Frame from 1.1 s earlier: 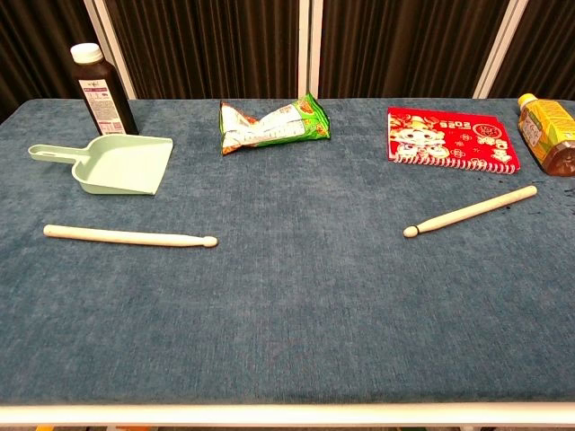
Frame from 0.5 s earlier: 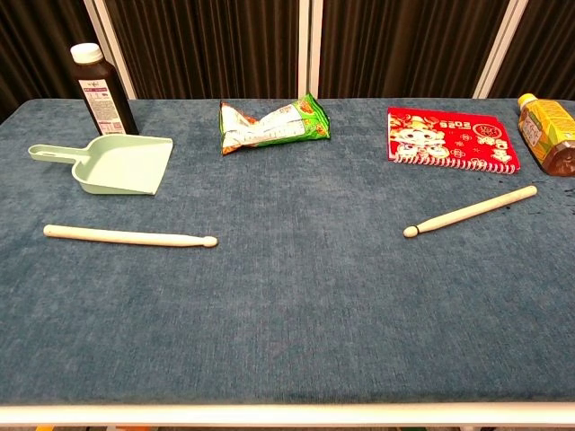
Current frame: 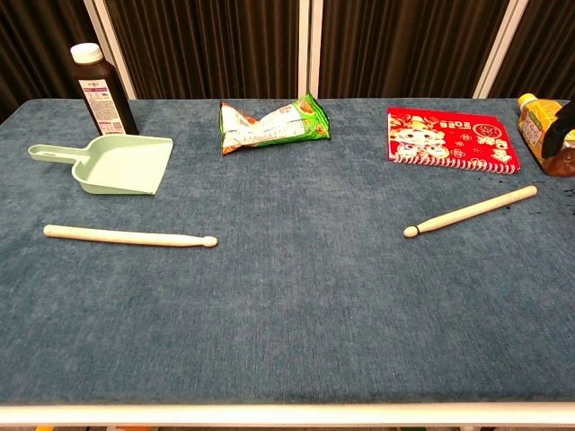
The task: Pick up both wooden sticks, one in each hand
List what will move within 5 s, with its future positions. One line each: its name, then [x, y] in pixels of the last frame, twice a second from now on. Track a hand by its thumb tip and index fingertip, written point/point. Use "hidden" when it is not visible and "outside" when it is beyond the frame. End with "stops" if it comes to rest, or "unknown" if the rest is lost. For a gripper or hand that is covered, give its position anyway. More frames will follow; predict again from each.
wooden drumstick with black ring: [471, 211] [471, 211] [471, 211] [472, 207] [496, 163] [558, 71] [571, 48] [571, 63] [566, 94] [501, 123] [413, 120]
plain wooden drumstick: [130, 237] [130, 237] [130, 237] [130, 237] [130, 237] [130, 237] [130, 237] [132, 232] [145, 213] [204, 156] [268, 104]
left robot hand: outside outside outside outside outside [22, 218]/[27, 189] [69, 238]/[65, 218] [84, 240]/[75, 224] [95, 235]/[84, 221] [152, 201]/[141, 189] [215, 165]/[206, 153]
right robot hand: [573, 190]/[545, 156] [536, 205]/[514, 180] [508, 204]/[496, 190] [508, 203]/[501, 191] [518, 187]/[511, 176] outside outside outside outside outside [452, 176]/[450, 158]

